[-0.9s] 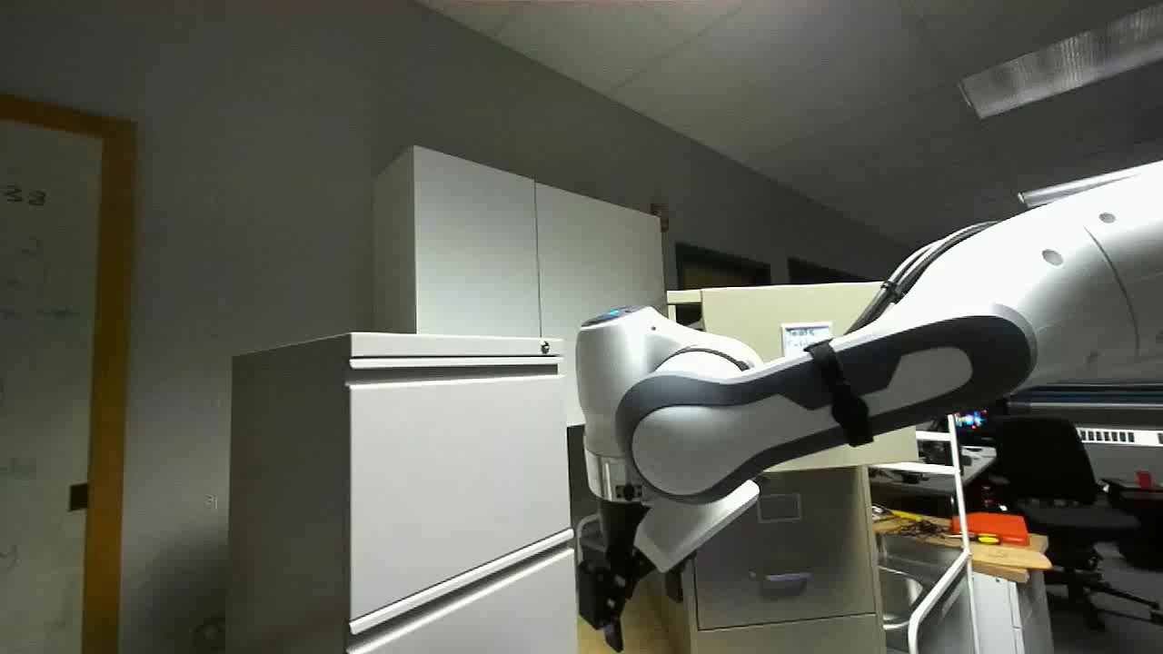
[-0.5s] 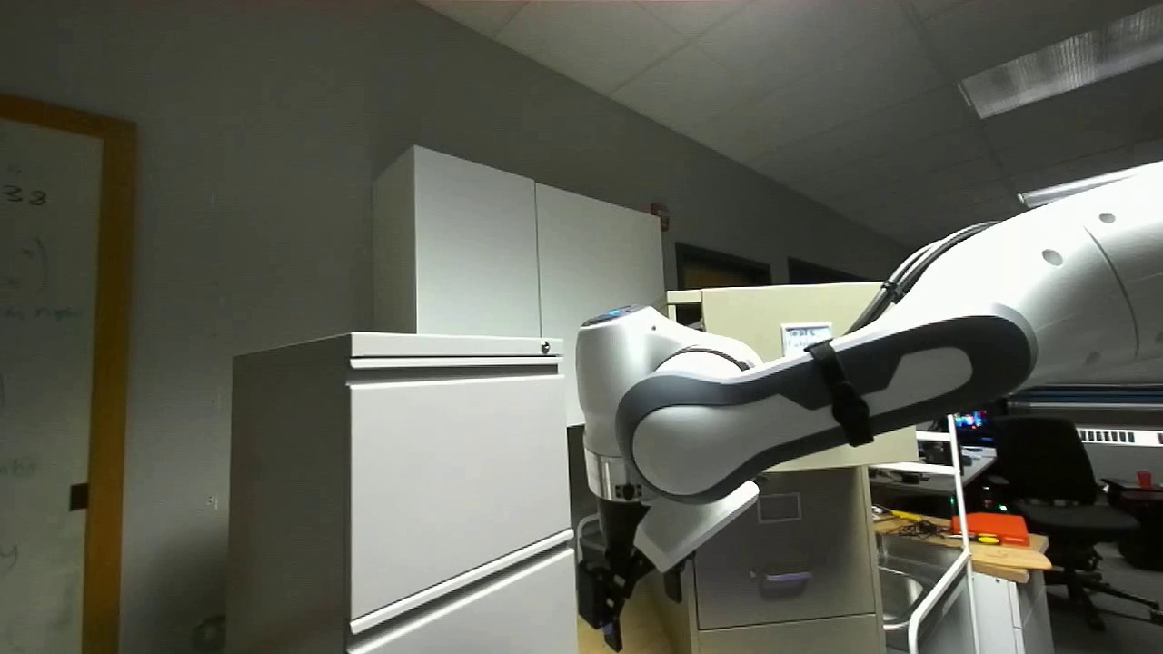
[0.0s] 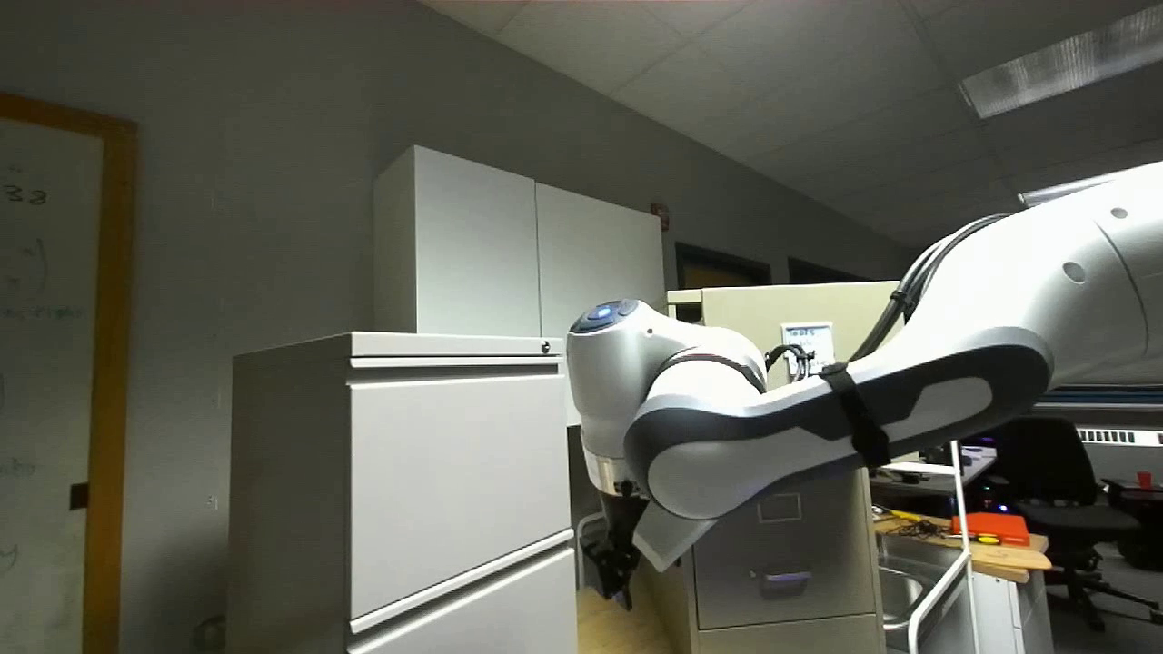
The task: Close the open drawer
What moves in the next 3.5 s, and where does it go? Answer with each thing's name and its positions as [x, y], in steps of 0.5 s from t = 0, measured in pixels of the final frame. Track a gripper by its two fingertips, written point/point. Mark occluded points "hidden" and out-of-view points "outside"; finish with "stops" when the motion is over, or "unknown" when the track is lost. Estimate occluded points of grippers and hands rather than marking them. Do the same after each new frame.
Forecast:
beige filing cabinet drawer: [792, 380] [792, 380] [792, 380] [792, 380] [792, 380] [789, 378] [778, 377] [769, 376]
gripper: [673, 559]/[627, 600] [687, 505]/[670, 518] [731, 458]/[731, 458] [768, 426]/[768, 426] [751, 400]/[751, 401] [745, 399]/[745, 400] [735, 398]/[734, 398] [724, 397]/[723, 397]

